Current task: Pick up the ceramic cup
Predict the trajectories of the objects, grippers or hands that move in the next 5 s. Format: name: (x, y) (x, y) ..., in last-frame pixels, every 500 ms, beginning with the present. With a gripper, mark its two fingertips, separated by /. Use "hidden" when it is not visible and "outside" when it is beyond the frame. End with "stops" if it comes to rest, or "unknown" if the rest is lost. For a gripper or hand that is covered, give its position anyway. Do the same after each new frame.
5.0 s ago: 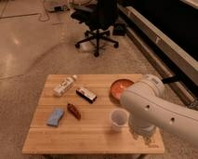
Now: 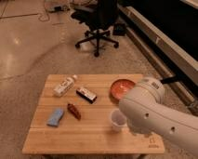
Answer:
pale grey cup: (119, 120) (119, 120) (119, 120) (119, 120) (119, 120) (119, 120) (119, 120) (119, 120) (120, 122) (120, 124) (121, 127)
robot's right gripper: (147, 134)/(130, 133) (150, 134)/(133, 133) (150, 135)/(133, 134) (147, 134)/(130, 133) (151, 132)/(134, 132) (150, 133)/(131, 134) (150, 129)/(122, 129) (146, 125)/(121, 122) (144, 125)/(119, 122) (136, 127)/(121, 125) (129, 128)/(126, 127)

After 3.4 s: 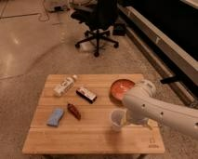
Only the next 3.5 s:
pale grey cup: (119, 120) (119, 122) (120, 124) (121, 126) (122, 125) (124, 124) (124, 123) (121, 122)
robot's right gripper: (147, 126)/(121, 123) (145, 125)/(120, 122) (139, 126)/(120, 124) (129, 128)/(127, 128) (134, 124)/(122, 123) (134, 122)/(122, 122) (133, 122)/(121, 121) (128, 121)/(125, 121)

